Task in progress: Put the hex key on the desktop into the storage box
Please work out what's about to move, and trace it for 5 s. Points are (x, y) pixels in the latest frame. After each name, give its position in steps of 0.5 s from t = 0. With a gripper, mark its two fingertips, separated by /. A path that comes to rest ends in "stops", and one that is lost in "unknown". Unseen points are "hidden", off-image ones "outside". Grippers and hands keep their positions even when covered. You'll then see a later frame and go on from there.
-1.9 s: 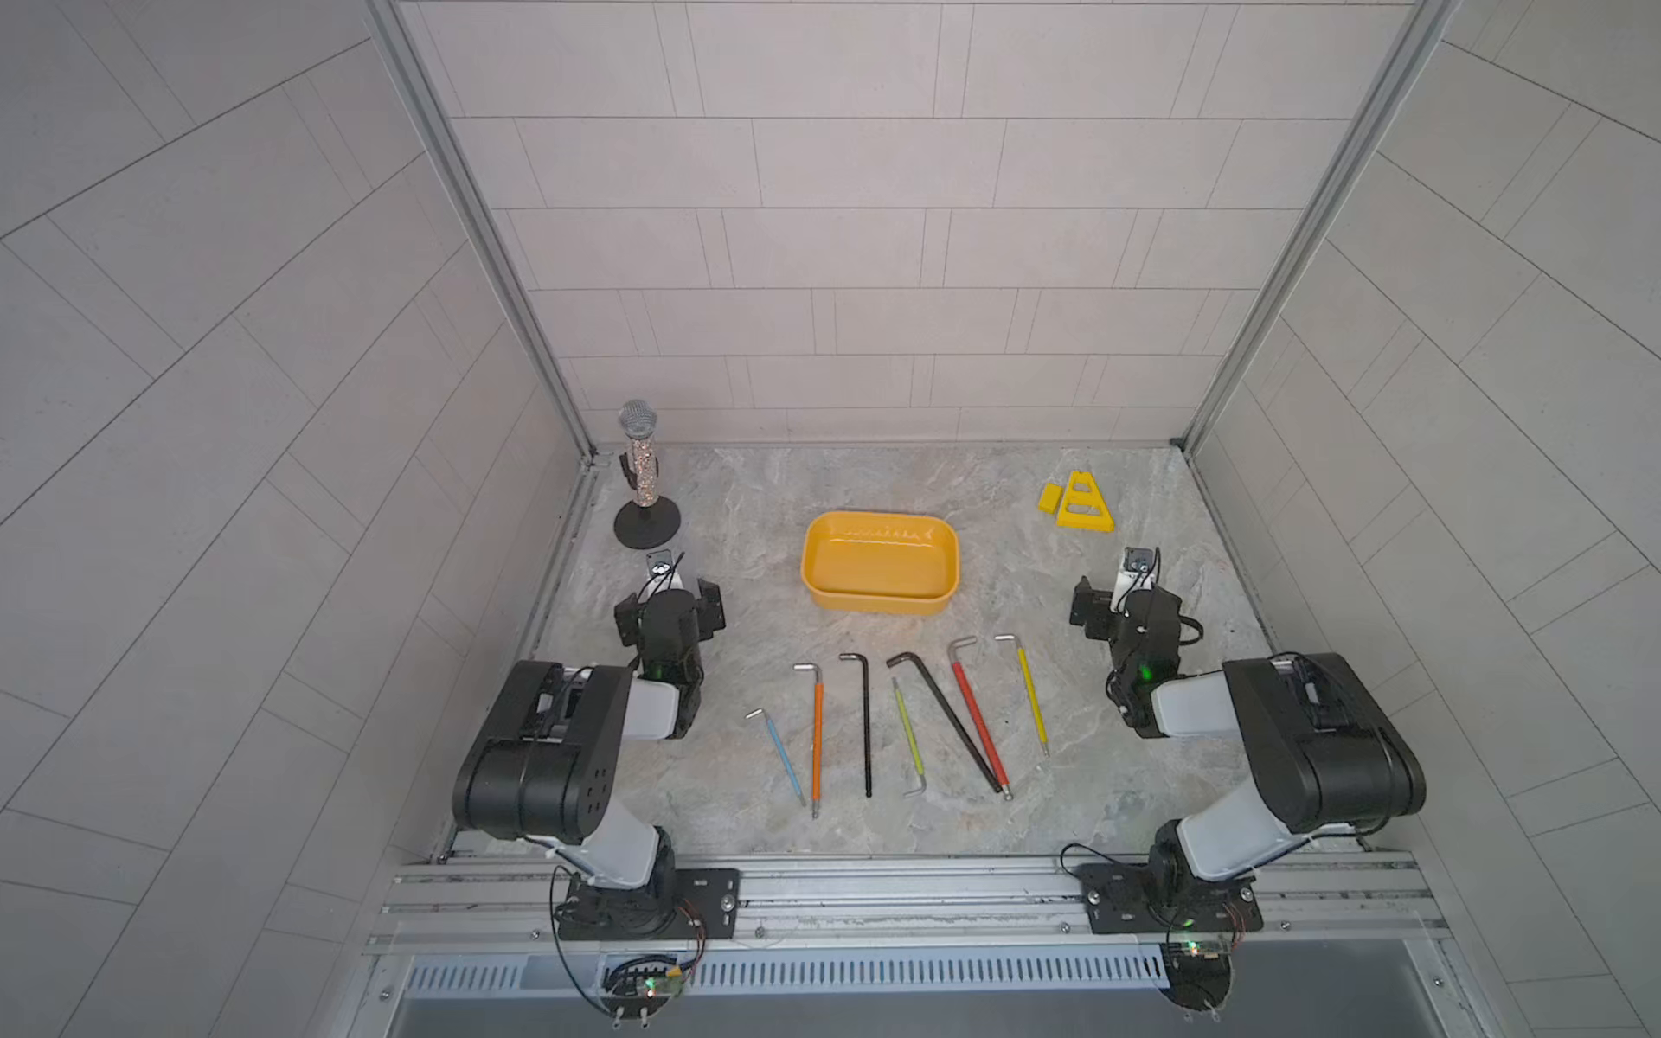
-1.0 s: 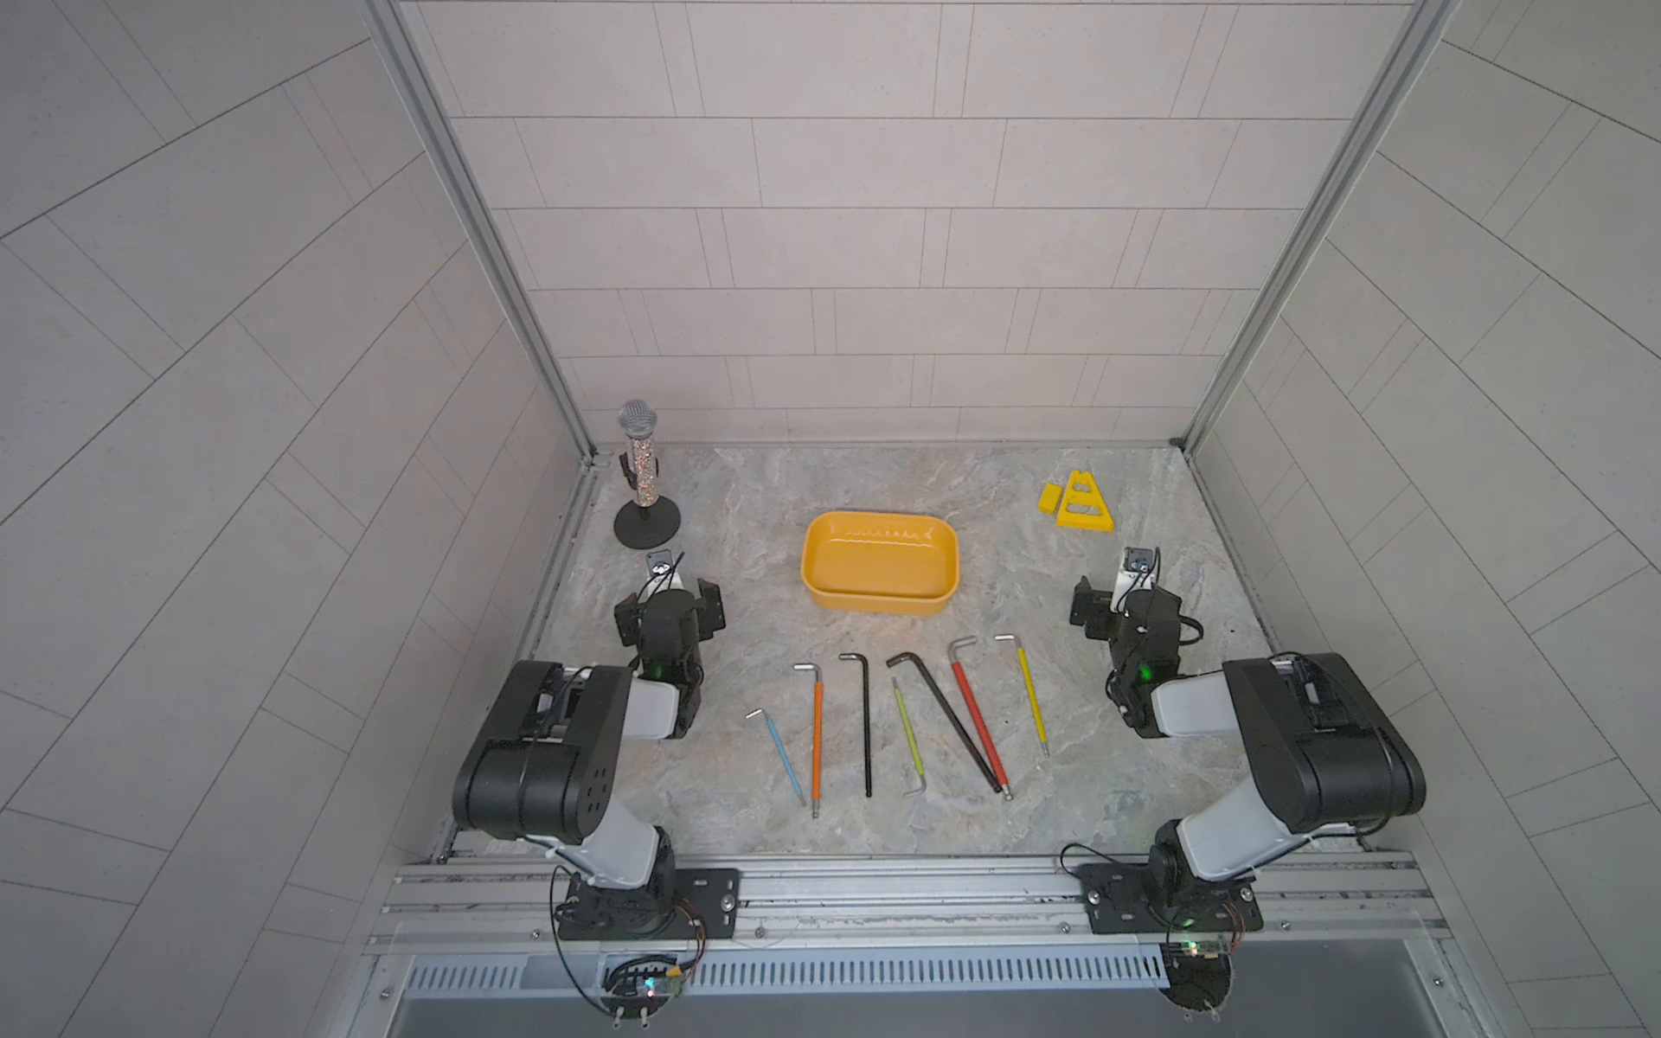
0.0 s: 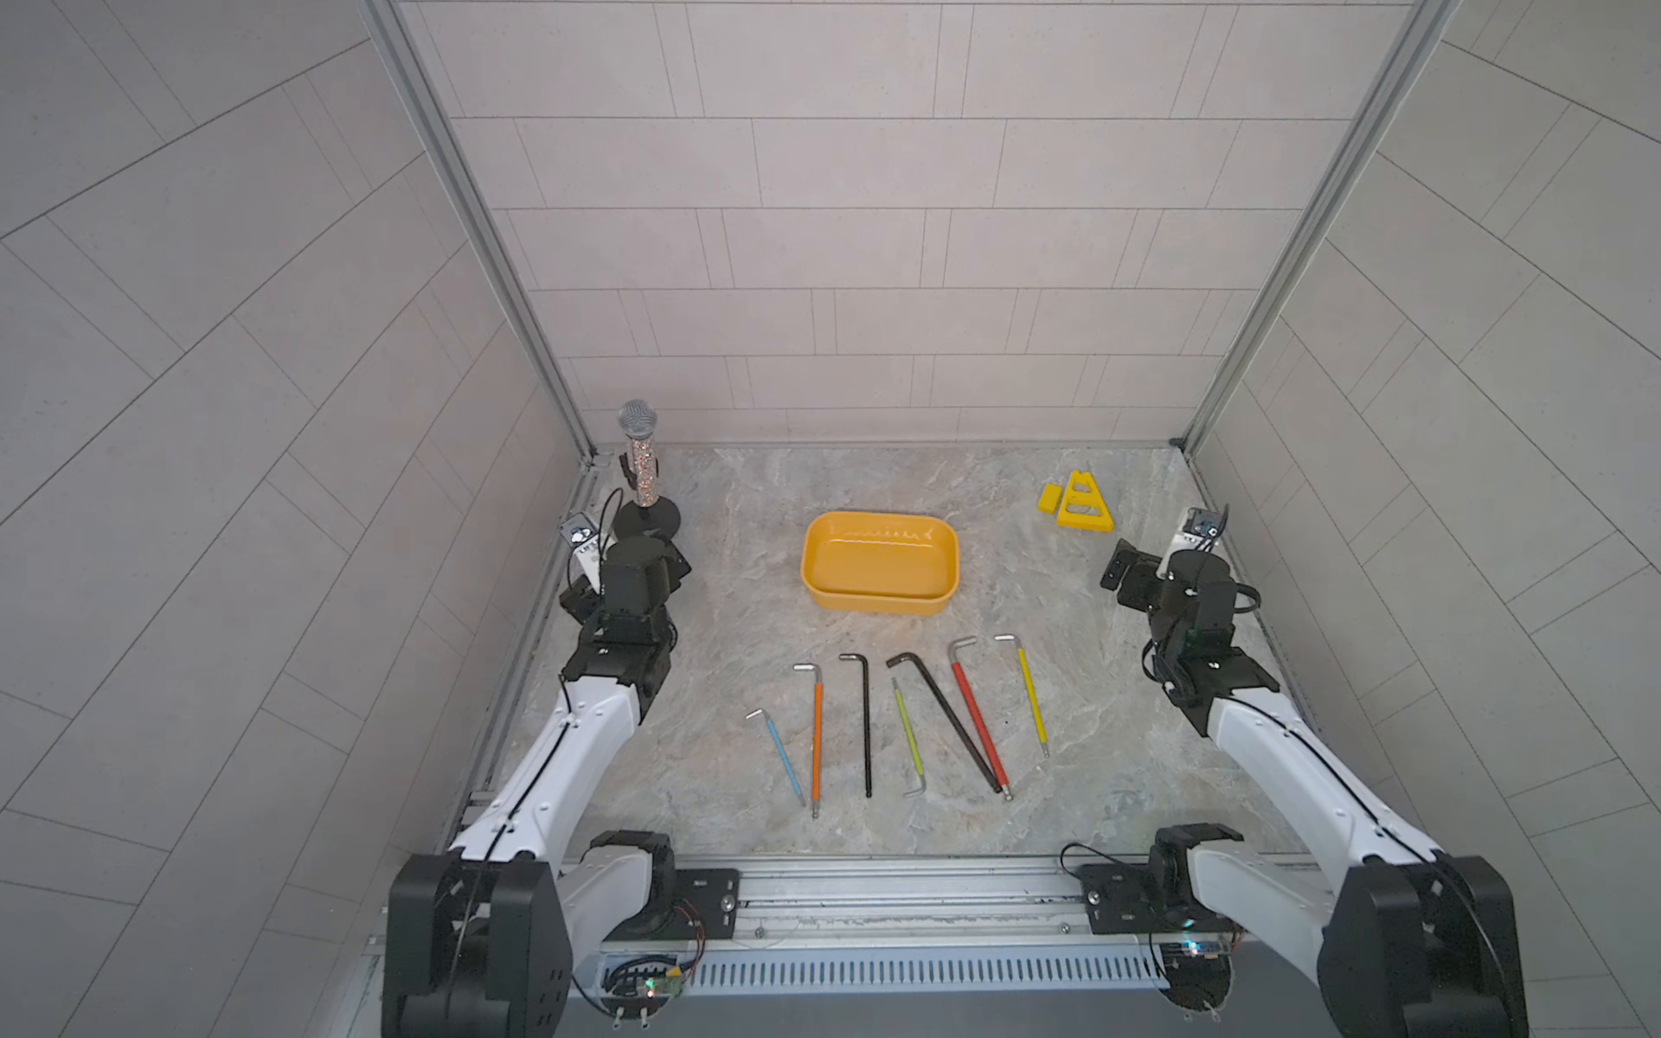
left gripper: (563, 597)/(670, 542) (631, 584)/(698, 561) (716, 573)/(745, 615) (753, 607)/(776, 644) (773, 614)/(793, 650) (779, 611)/(800, 647) (782, 608)/(805, 643) (784, 605)/(810, 638) (784, 602)/(810, 633) (781, 602)/(807, 633) (783, 563)/(809, 594)
right gripper: (1116, 545)/(1186, 576) (1095, 563)/(1121, 597) (1046, 581)/(1041, 620) (1013, 624)/(1012, 663) (1005, 657)/(1017, 689) (1009, 676)/(1036, 694) (1011, 684)/(1040, 692) (1012, 690)/(1038, 690) (1023, 695)/(1035, 693) (1025, 698)/(1038, 695) (1027, 684)/(1042, 681)

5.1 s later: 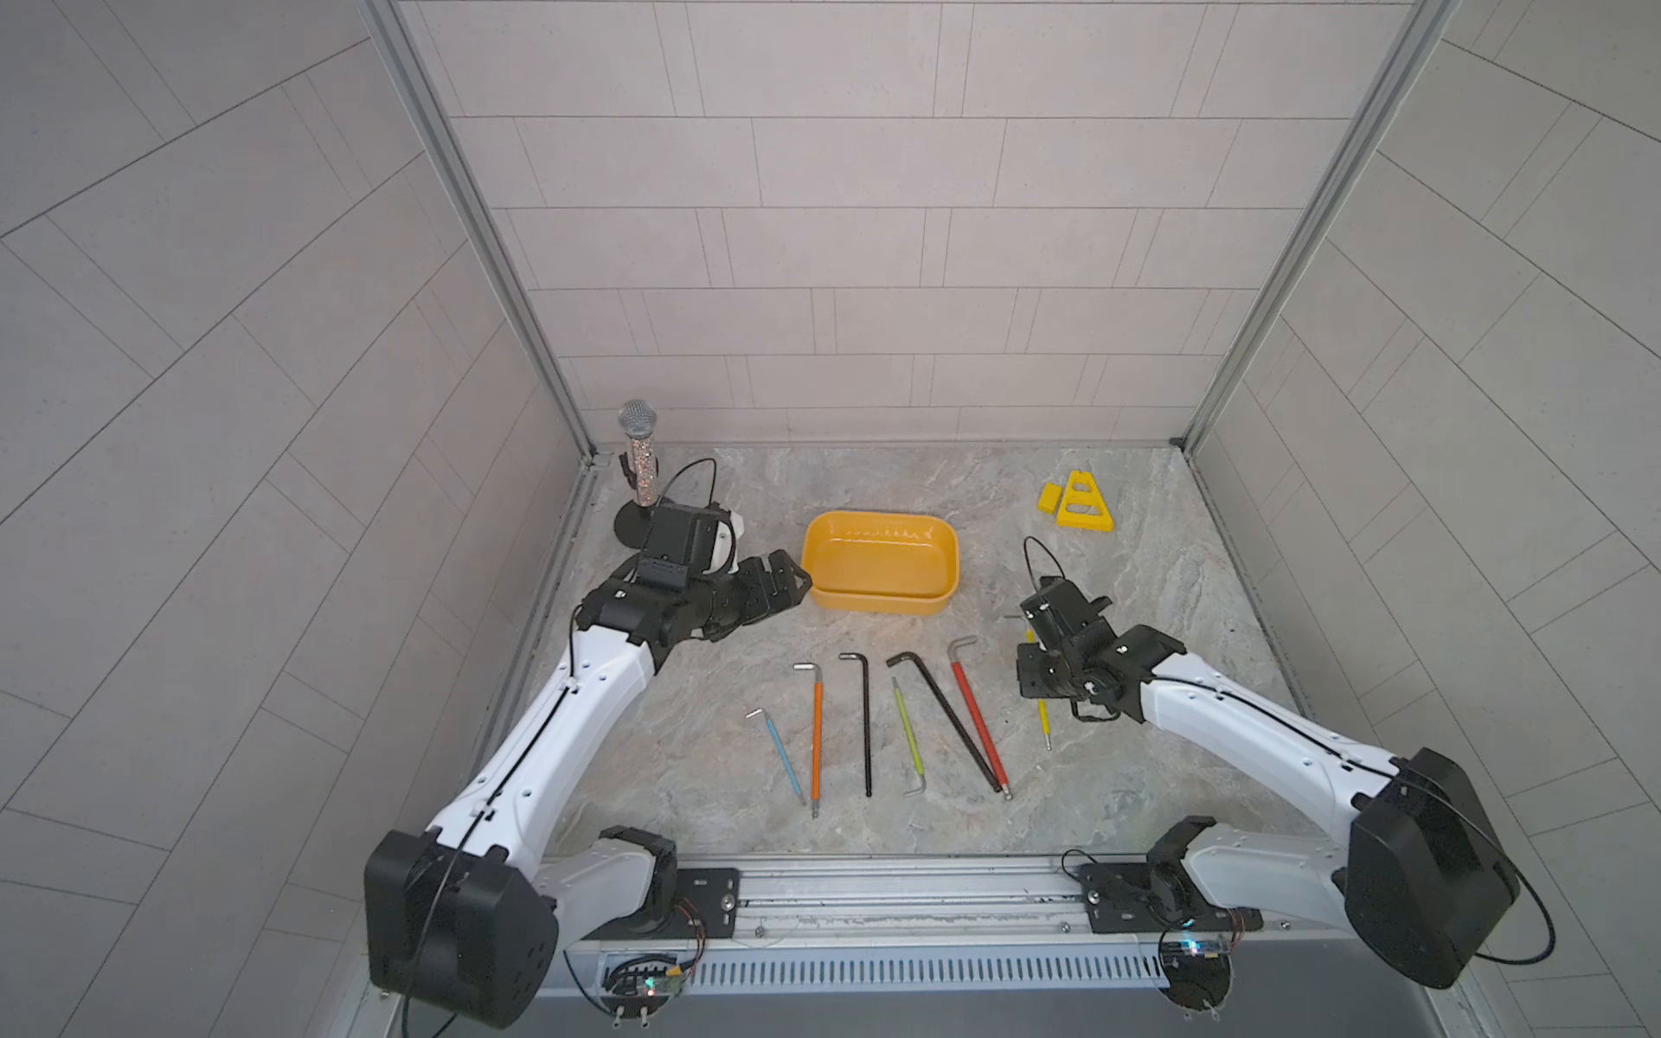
yellow hex key: (1035, 677) (1035, 659) (1011, 623) (964, 579) (919, 551) (895, 545) (890, 551) (885, 561) stops
left gripper: (784, 553)/(810, 584) (802, 516)/(826, 547) (809, 527)/(832, 560) (807, 529)/(833, 563) (783, 524)/(809, 555) (781, 522)/(807, 553) (776, 522)/(802, 553) (776, 522)/(802, 553) (774, 522)/(800, 552) (770, 533)/(795, 563) (780, 572)/(803, 606)
right gripper: (1028, 680)/(1043, 677) (1028, 664)/(1043, 661) (1005, 628)/(1018, 625) (959, 585)/(972, 580) (914, 554)/(926, 548) (890, 548)/(900, 540) (885, 554)/(895, 546) (882, 569)/(893, 561) (886, 564)/(906, 561) (928, 565)/(945, 591) (984, 646)/(1005, 682)

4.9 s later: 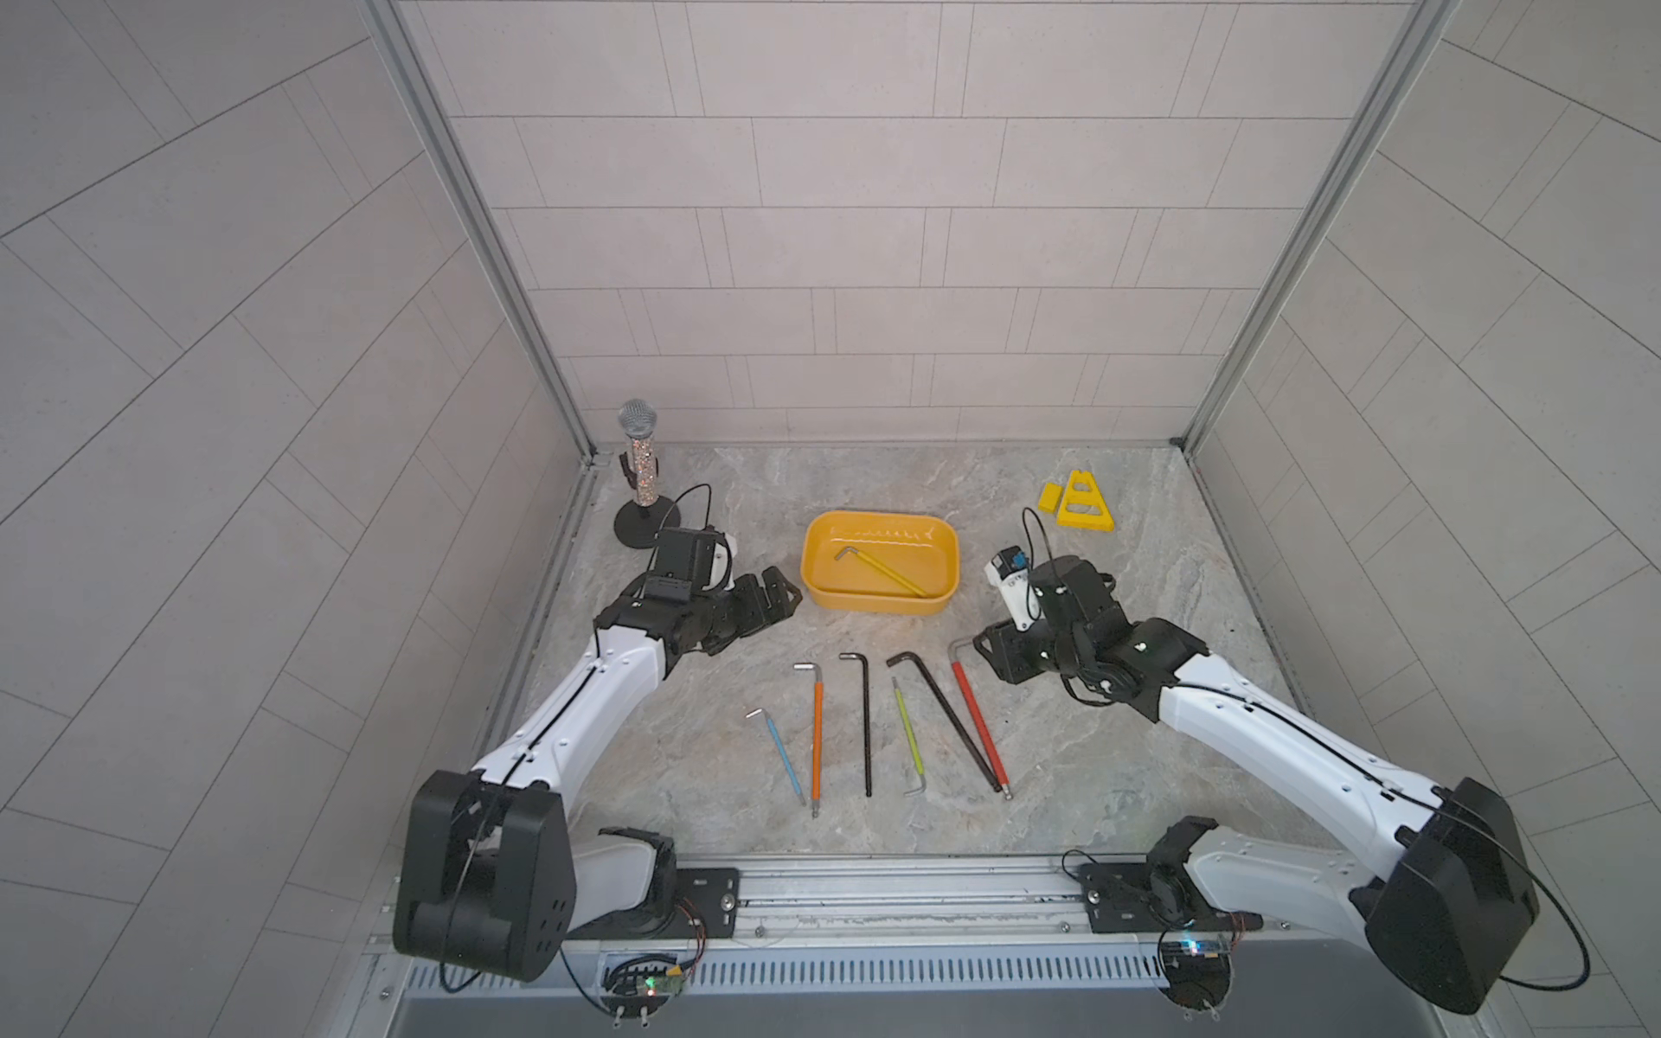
red hex key: (976, 714) (976, 714) (976, 714) (976, 714) (976, 714) (976, 714) (986, 713) (998, 712) (1009, 707) (996, 646) (951, 602)
left gripper: (776, 568)/(799, 602) (797, 586)/(818, 623) (792, 589)/(810, 625) (789, 589)/(807, 625) (789, 589)/(807, 625) (789, 589)/(807, 625) (791, 583)/(811, 620) (794, 577)/(816, 613) (798, 566)/(821, 602) (808, 501)/(834, 532) (784, 499)/(812, 528)
right gripper: (978, 638)/(1002, 675) (1004, 675)/(1020, 711) (989, 690)/(1002, 724) (973, 701)/(994, 724) (966, 716)/(991, 714) (963, 721)/(987, 714) (974, 719)/(995, 712) (987, 716)/(1005, 710) (999, 710)/(1014, 705) (988, 656)/(1004, 648) (944, 612)/(958, 602)

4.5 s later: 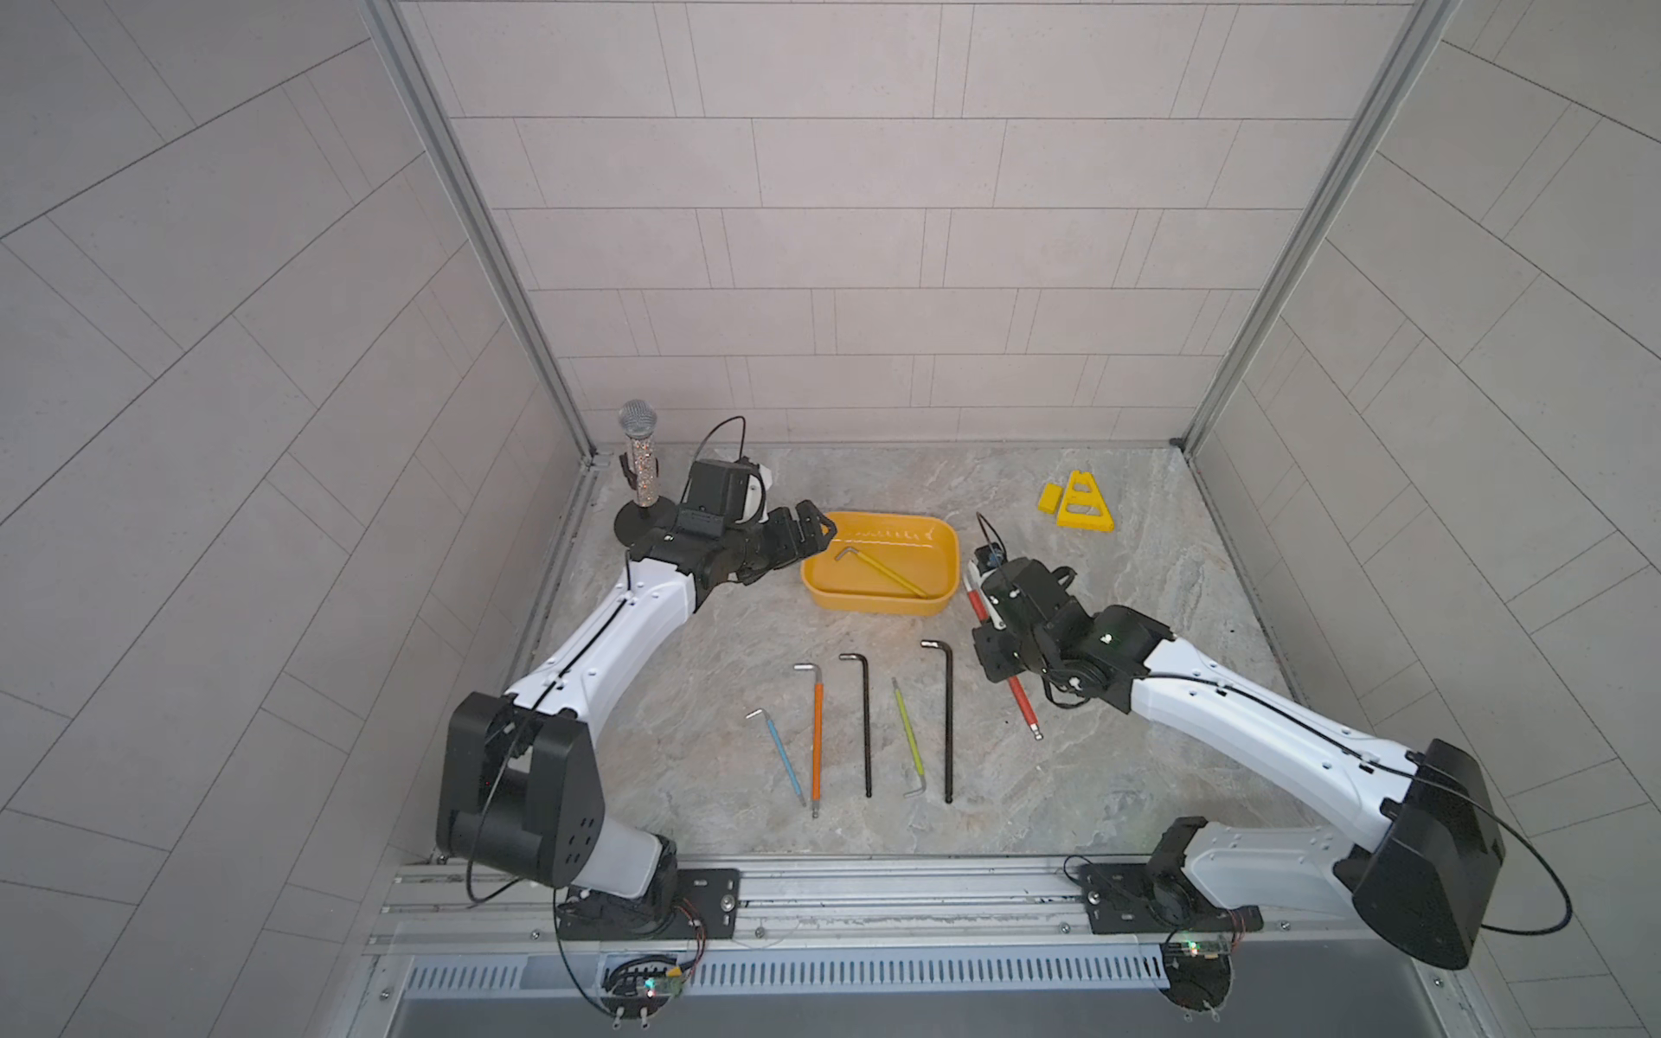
red hex key: (999, 649) (954, 605) (909, 561) (878, 539) (882, 569) stops
left gripper: (810, 501)/(836, 532) (786, 499)/(814, 528) (762, 497)/(792, 524) (747, 496)/(779, 522) (748, 497)/(779, 523) (749, 506)/(782, 530) (752, 518)/(785, 542) (766, 546)/(796, 575) (788, 574)/(811, 608) stops
right gripper: (991, 659)/(1007, 651) (947, 615)/(961, 605) (902, 571)/(915, 560) (870, 549)/(883, 537) (874, 571)/(888, 563) (871, 557)/(891, 565) (888, 540)/(913, 566) (950, 596)/(966, 630) (979, 653)/(990, 688) (957, 686)/(972, 712) (942, 703)/(967, 714)

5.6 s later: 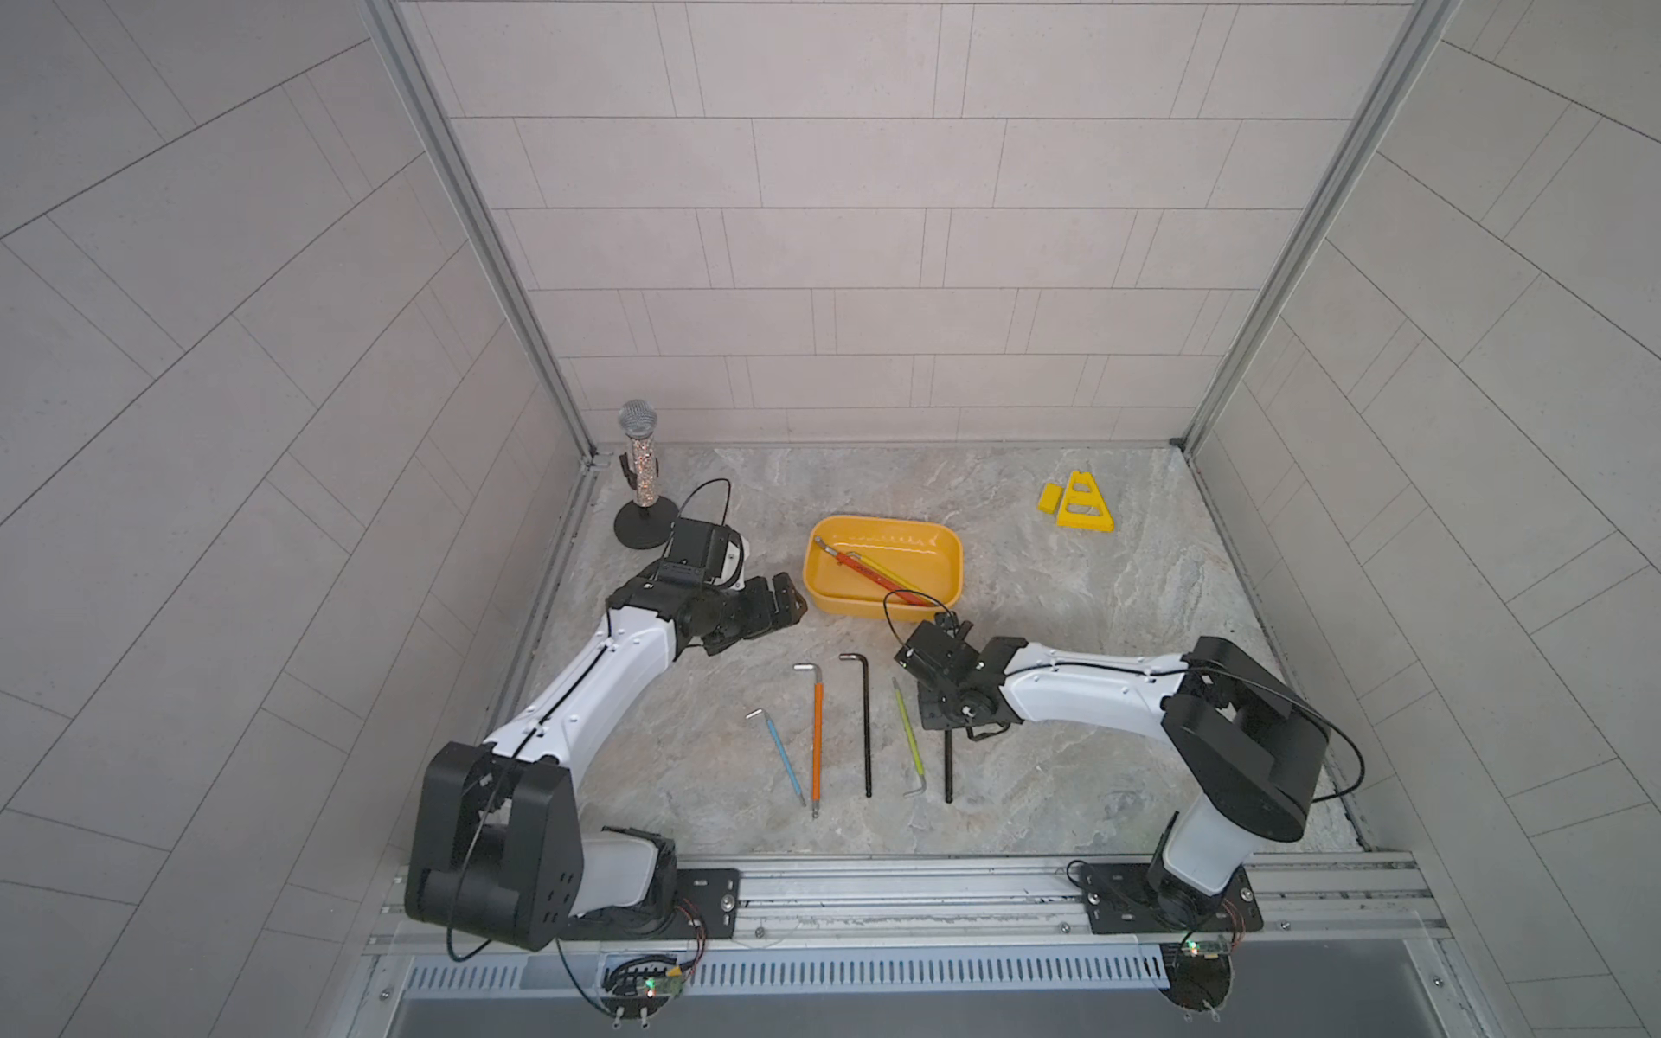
large black hex key: (945, 714) (945, 716) (963, 719) (968, 696) (972, 659) (972, 618) (957, 580) (933, 557) (910, 540) (893, 541) (882, 557)
left gripper: (784, 576)/(805, 612) (784, 576)/(805, 612) (784, 576)/(805, 612) (785, 563)/(806, 599) (795, 496)/(818, 527) (800, 487)/(823, 518) (800, 472)/(823, 503) (789, 471)/(812, 502) (776, 470)/(800, 500) (758, 469)/(784, 497) (755, 468)/(782, 497)
right gripper: (929, 716)/(955, 716) (937, 719)/(952, 716) (952, 719)/(968, 714) (958, 699)/(974, 694) (964, 670)/(980, 665) (967, 631)/(982, 626) (952, 591)/(968, 585) (928, 566)/(942, 558) (905, 548)/(918, 538) (888, 548)/(901, 537) (877, 563)/(890, 552)

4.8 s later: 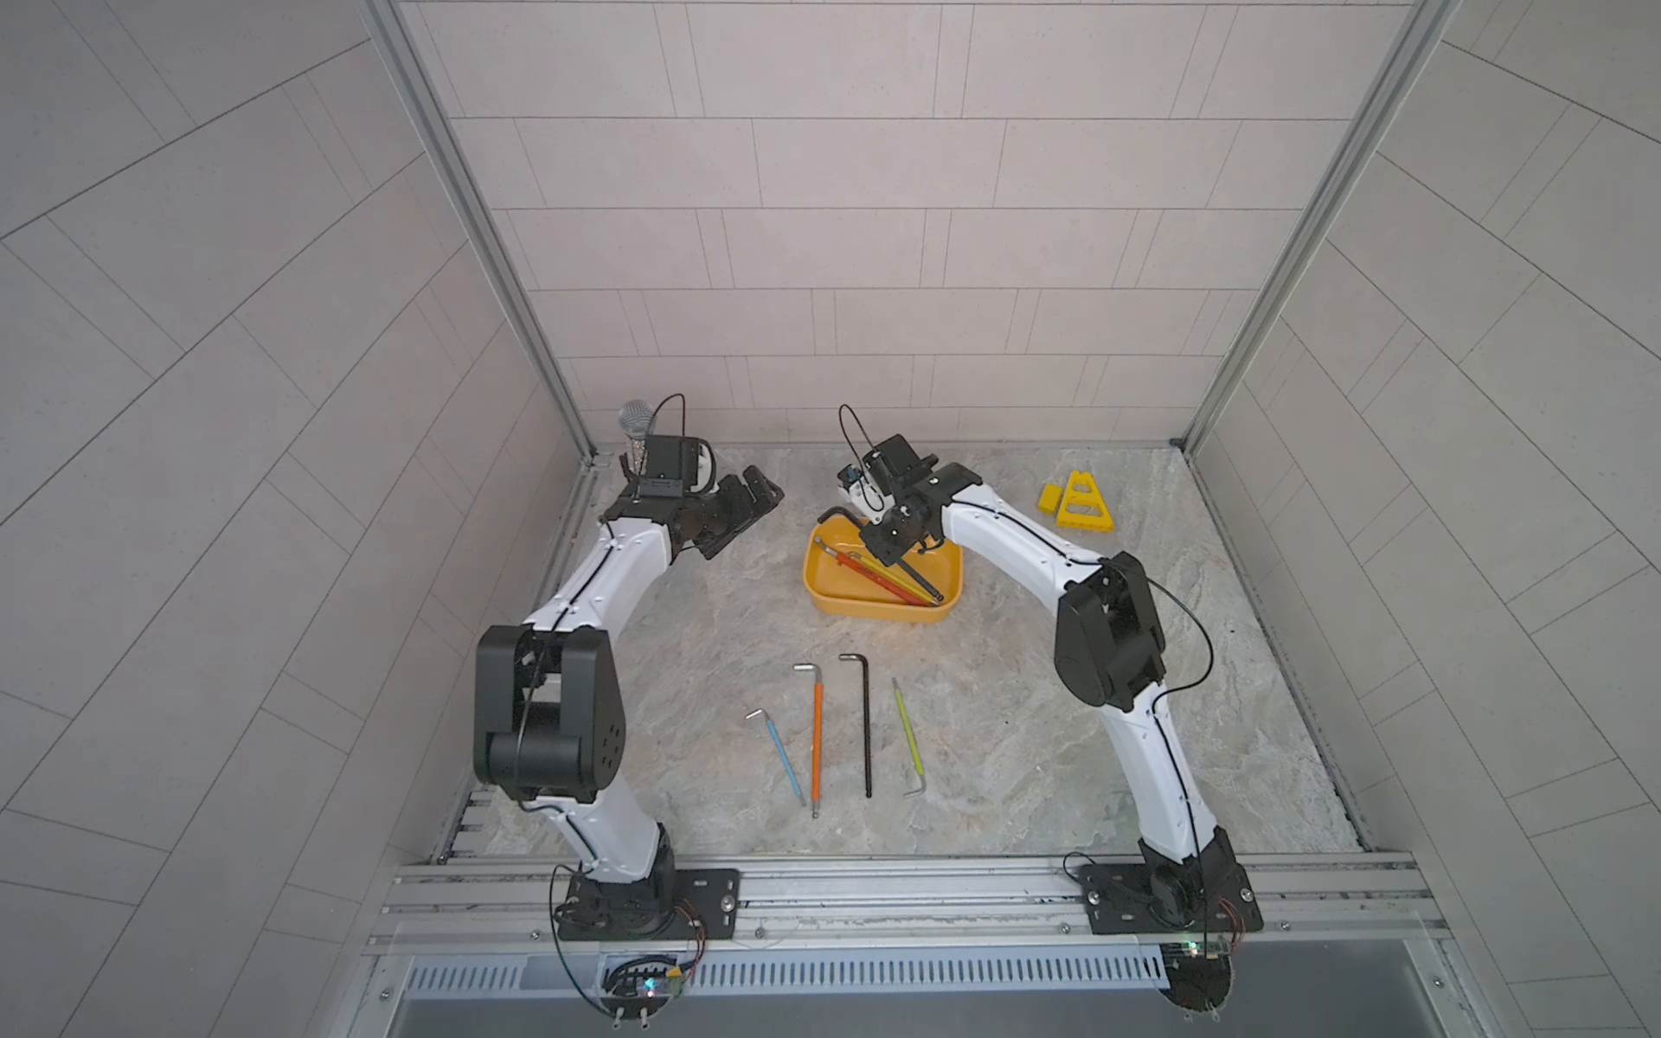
left gripper: (755, 467)/(781, 496) (755, 470)/(784, 498) (755, 470)/(784, 498) (769, 498)/(796, 527) (783, 533)/(809, 562) (779, 558)/(805, 592) (774, 564)/(798, 598) (773, 576)/(794, 612) stops
right gripper: (877, 555)/(890, 545) (879, 568)/(893, 561) (890, 544)/(912, 565) (926, 583)/(951, 617) (962, 634)/(987, 675) (947, 657)/(968, 693) (917, 689)/(936, 723) (893, 727)/(919, 742) (894, 734)/(920, 741) stops

